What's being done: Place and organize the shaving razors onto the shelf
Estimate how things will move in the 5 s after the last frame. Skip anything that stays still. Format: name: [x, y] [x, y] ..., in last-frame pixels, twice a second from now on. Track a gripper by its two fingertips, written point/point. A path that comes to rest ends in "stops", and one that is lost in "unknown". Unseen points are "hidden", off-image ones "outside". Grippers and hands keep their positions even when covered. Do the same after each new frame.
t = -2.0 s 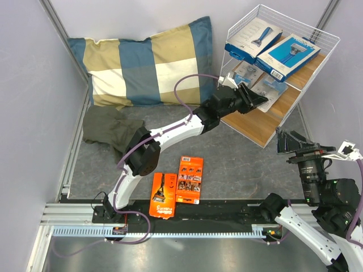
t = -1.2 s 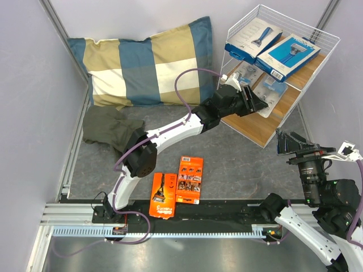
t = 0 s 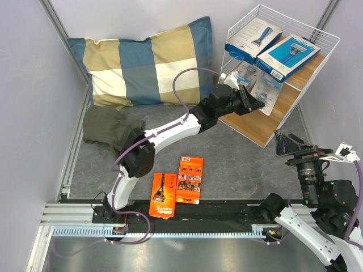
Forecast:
robot's left gripper: [262, 105]/[263, 105] [258, 105]/[265, 102] [257, 108]/[264, 105] [251, 110]/[264, 107] [244, 115]/[257, 112] [241, 112]/[254, 110] [199, 108]/[214, 108] [161, 133]/[177, 132] [154, 160]/[170, 158] [161, 162]/[176, 160] [177, 168]/[190, 168]
robot's right gripper: [278, 130]/[291, 133] [279, 131]/[292, 135] [279, 131]/[291, 135] [278, 131]/[291, 135] [278, 131]/[290, 135] [277, 132]/[289, 136] [271, 131]/[284, 135] [249, 131]/[264, 134] [217, 143]/[232, 142] [206, 168]/[218, 167] [202, 173]/[210, 174]

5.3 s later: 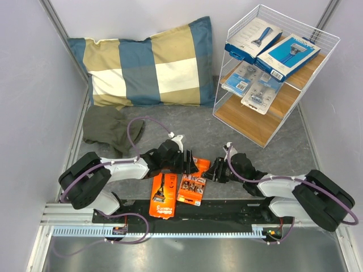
orange razor box with barcode and small photos: [193, 181] [197, 184] [204, 189] [211, 195] [213, 197] [213, 197] [211, 198] [209, 198] stops
robot's left gripper: [186, 169]/[198, 170] [189, 172]/[195, 173] [190, 185]/[196, 186] [193, 199]/[203, 201] [197, 202]/[209, 203] [197, 200]/[207, 198] [191, 201]/[199, 198] [191, 200]/[198, 198] [194, 197]/[199, 197] [194, 198]/[200, 198] [195, 201]/[204, 199]
robot's right gripper: [202, 175]/[207, 176] [205, 179]/[209, 179] [208, 180]/[211, 181] [207, 178]/[210, 178] [210, 181]/[213, 181] [211, 183]/[214, 183] [213, 188]/[216, 187] [214, 189]/[217, 188] [214, 190]/[217, 190] [214, 191]/[217, 191] [215, 191]/[223, 191]

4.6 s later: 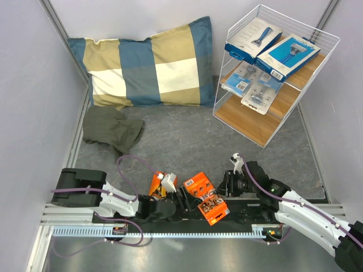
orange razor box with barcode and small photos: [206, 198] [207, 197] [207, 197] [205, 198] [209, 196] [213, 193] [213, 183] [224, 160] [228, 150] [226, 150] [225, 151]
robot's left gripper: [193, 201]/[202, 200] [196, 201]/[204, 199] [198, 200]/[205, 197] [203, 202]/[206, 201] [204, 199]/[206, 200] [209, 197]/[211, 199] [204, 179]/[213, 189] [186, 161]/[198, 164] [190, 163]/[196, 168] [201, 158]/[205, 165] [210, 161]/[210, 162]
robot's right gripper: [214, 193]/[219, 192] [216, 192]/[223, 191] [213, 195]/[217, 195] [211, 196]/[216, 196] [209, 187]/[215, 186] [209, 187]/[210, 184] [208, 175]/[209, 174] [222, 148]/[224, 148] [232, 140]/[232, 140] [224, 141]/[224, 141] [225, 141]/[226, 140]

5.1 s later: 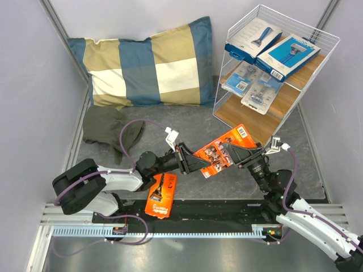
orange razor box with barcode and small photos: [226, 151] [216, 147] [207, 144] [216, 142] [228, 132] [234, 121] [236, 112] stops
robot's left gripper: [211, 161]/[211, 163] [204, 156]/[205, 156] [191, 153]/[193, 153] [203, 151]/[205, 151] [217, 140]/[218, 140] [222, 128]/[223, 128] [226, 121]/[227, 119] [228, 119]/[229, 118] [227, 119]/[233, 113] [229, 121]/[237, 114] [225, 126]/[236, 121]
robot's right gripper: [224, 142]/[225, 140] [222, 146]/[227, 146] [225, 146]/[231, 147] [227, 144]/[234, 146] [230, 143]/[238, 145] [241, 140]/[249, 142] [246, 143]/[255, 144] [248, 144]/[257, 145] stops

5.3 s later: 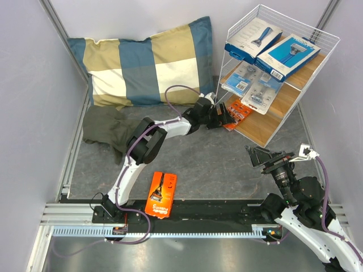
orange Gillette box with razor picture: [161, 195] [161, 195] [161, 195] [161, 195] [161, 195] [161, 195] [162, 195] [164, 197] [167, 196] [169, 196] [173, 186]
robot's left gripper: [221, 126]/[234, 122] [211, 130]/[225, 130] [201, 119]/[217, 122] [176, 126]/[193, 127] [156, 144]/[172, 142] [148, 163]/[162, 159] [151, 179]/[163, 174] [154, 184]/[166, 179] [157, 185]/[168, 180] [159, 186]/[169, 181] [159, 178]/[171, 174]
robot's right gripper: [247, 145]/[257, 147] [247, 145]/[256, 147] [239, 146]/[249, 146] [216, 152]/[226, 150] [198, 164]/[209, 162] [192, 174]/[201, 172] [182, 193]/[190, 191] [174, 201]/[181, 200] [171, 200]/[176, 200] [176, 196]/[178, 196] [176, 187]/[178, 187]

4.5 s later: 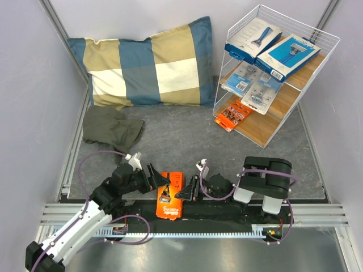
orange Gillette box with razor picture: [170, 196] [174, 184] [187, 169] [209, 156] [224, 146] [225, 143] [227, 142] [228, 141] [229, 140] [217, 134] [196, 124]
robot's left gripper: [159, 186]/[169, 181] [159, 176]/[171, 173] [159, 157]/[173, 156] [165, 153]/[178, 152] [182, 159]/[188, 161] [202, 159]/[204, 165] [214, 160]/[215, 165] [217, 161]/[217, 162] [217, 160]/[218, 162] [209, 155]/[210, 157] [185, 144]/[187, 145]
robot's right gripper: [175, 195]/[178, 195] [176, 187]/[178, 186] [191, 172]/[193, 171] [221, 157]/[223, 157] [229, 152]/[230, 152] [228, 150]/[229, 149] [228, 149]/[229, 149] [231, 148]/[232, 148] [232, 148]/[232, 148] [228, 150]/[232, 150] [228, 150]/[233, 151]

